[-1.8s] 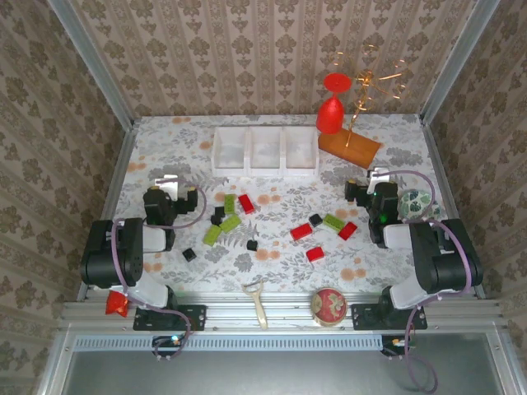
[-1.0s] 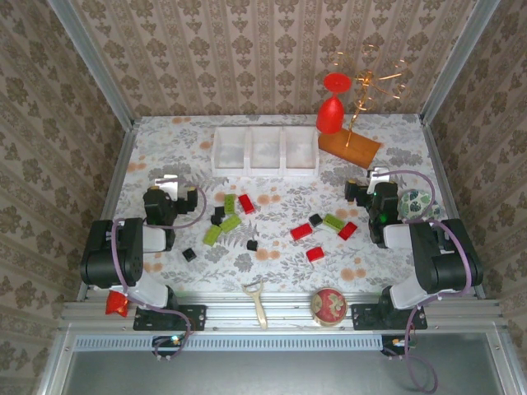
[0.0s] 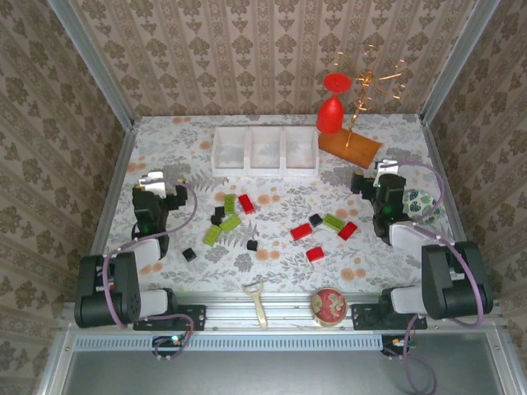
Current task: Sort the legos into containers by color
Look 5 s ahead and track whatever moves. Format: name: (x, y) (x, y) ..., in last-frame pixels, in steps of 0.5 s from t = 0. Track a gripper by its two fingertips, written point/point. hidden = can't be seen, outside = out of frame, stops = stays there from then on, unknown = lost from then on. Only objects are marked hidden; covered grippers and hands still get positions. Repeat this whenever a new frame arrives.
robot's left gripper: (148, 183)/(178, 181) (151, 191)/(182, 186) (178, 211)/(208, 208) (196, 220)/(220, 221) (206, 218)/(223, 218) (203, 215)/(217, 214) (204, 219)/(216, 218) (205, 217)/(213, 216) (202, 202)/(211, 201) (218, 159)/(226, 159) (223, 152)/(231, 152)
robot's right gripper: (361, 174)/(390, 177) (372, 175)/(402, 184) (358, 179)/(388, 188) (348, 185)/(378, 193) (347, 185)/(377, 194) (345, 184)/(375, 192) (344, 183)/(374, 191) (342, 184)/(372, 192) (340, 185)/(370, 192) (337, 186)/(367, 193) (333, 190)/(364, 196)

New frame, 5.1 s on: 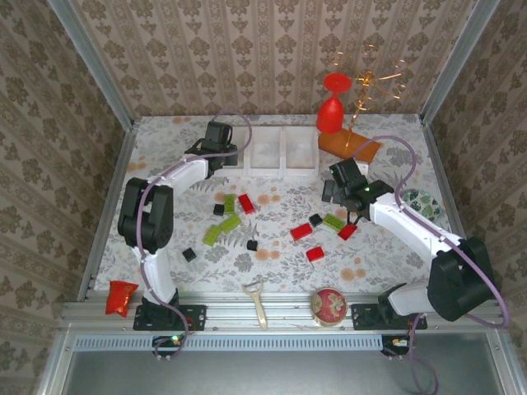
robot's left gripper: (223, 152)/(231, 152) (220, 151)/(234, 152) (205, 152)/(232, 151) (178, 183)/(207, 175) (174, 212)/(202, 202) (194, 239)/(220, 239) (200, 239)/(221, 241) (208, 236)/(217, 237) (208, 219)/(215, 219) (239, 173)/(245, 173) (258, 151)/(265, 152)
robot's right gripper: (332, 191)/(363, 197) (325, 196)/(355, 200) (311, 197)/(338, 199) (272, 202)/(295, 200) (261, 208)/(283, 204) (261, 208)/(286, 204) (266, 208)/(292, 203) (272, 204)/(301, 200) (281, 198)/(310, 195) (297, 197)/(328, 198) (316, 200)/(347, 205)

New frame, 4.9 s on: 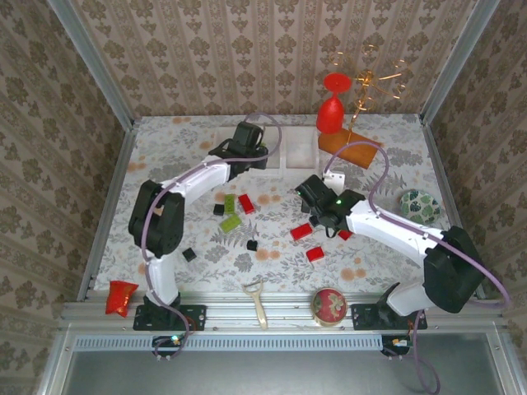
white three-compartment tray: (265, 151) (265, 151) (265, 151) (265, 151) (265, 151) (265, 151) (265, 152) (263, 156) (261, 160) stops
green lego brick: hidden hidden (267, 160) (267, 160) (267, 160) (267, 160) (267, 161) (264, 167) (262, 170) stops
robot's left gripper: (256, 153)/(262, 154) (261, 146)/(268, 147) (260, 149)/(271, 151) (256, 151)/(268, 153) (240, 142)/(256, 143) (241, 152)/(254, 153) (244, 156)/(250, 156) (243, 161)/(248, 161) (238, 167)/(245, 168) (230, 162)/(249, 162) (204, 177)/(233, 176)
robot's right gripper: (314, 199)/(344, 204) (317, 199)/(348, 205) (317, 199)/(348, 204) (318, 199)/(349, 204) (317, 201)/(348, 206) (317, 202)/(347, 206) (316, 202)/(347, 206) (317, 203)/(348, 207) (326, 214)/(356, 220) (331, 217)/(359, 221) (329, 224)/(357, 224)

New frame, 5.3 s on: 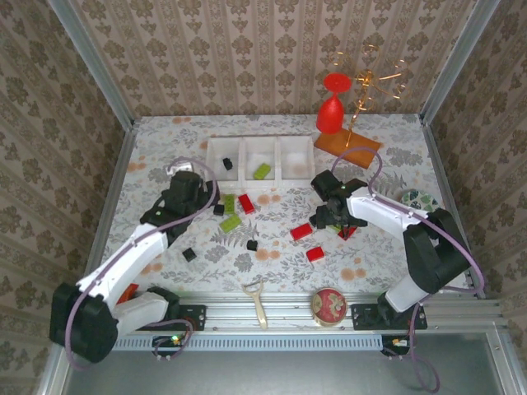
green lego brick: (333, 222) (335, 221) (336, 221) (338, 220) (332, 216) (312, 198) (281, 176) (268, 170) (255, 164) (257, 160) (258, 159)
robot's left gripper: (179, 191)/(210, 185) (160, 208)/(190, 197) (160, 210)/(189, 199) (159, 212)/(188, 200) (159, 220)/(187, 207) (164, 233)/(192, 221) (167, 243)/(194, 231) (170, 251)/(195, 238) (170, 255)/(193, 242) (171, 258)/(193, 247) (177, 258)/(193, 251)
robot's right gripper: (328, 222)/(356, 221) (330, 224)/(358, 222) (332, 214)/(354, 214) (328, 215)/(344, 216) (330, 215)/(338, 215) (308, 195)/(316, 194) (271, 164)/(279, 164) (256, 153)/(264, 153) (248, 153)/(263, 152) (248, 156)/(267, 154) (259, 160)/(288, 157)

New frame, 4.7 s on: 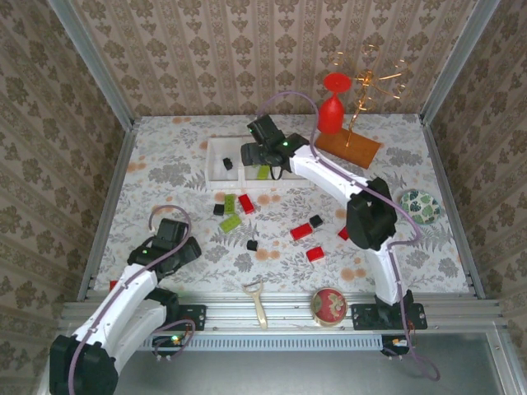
robot's left gripper: (173, 258)/(192, 248) (179, 256)/(195, 249) (182, 255)/(197, 249) (186, 252)/(196, 249) (189, 245)/(198, 242) (204, 186)/(212, 184) (215, 160)/(223, 159) (212, 160)/(227, 159) (193, 165)/(222, 160) (170, 194)/(199, 184) (167, 202)/(195, 190)
robot's right gripper: (249, 155)/(272, 152) (269, 167)/(299, 165) (287, 180)/(317, 179) (295, 194)/(325, 195) (293, 196)/(323, 198) (285, 203)/(314, 204) (280, 206)/(308, 206) (273, 209)/(295, 209) (257, 207)/(277, 204) (246, 205)/(262, 201) (243, 207)/(258, 202)

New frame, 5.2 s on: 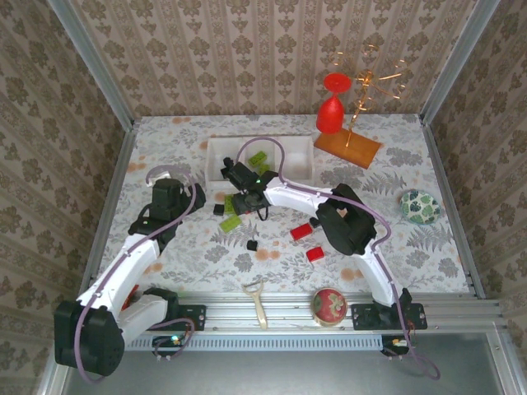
red lego brick: (245, 203) hidden hidden hidden hidden hidden (289, 170) stops
robot's left gripper: (168, 202)/(195, 190) (169, 203)/(196, 191) (170, 204)/(197, 191) (171, 204)/(197, 191) (172, 204)/(198, 191) (172, 205)/(198, 192) (172, 205)/(198, 192) (172, 205)/(198, 192) (177, 209)/(201, 199) (191, 211)/(215, 205) (195, 205)/(219, 200)
robot's right gripper: (241, 207)/(256, 202) (244, 208)/(253, 205) (259, 212)/(267, 210) (281, 192)/(290, 190) (295, 175)/(303, 174) (288, 165)/(296, 164) (289, 166)/(299, 165) (288, 167)/(301, 165) (293, 171)/(313, 169) (306, 185)/(337, 185) (315, 188)/(346, 189)

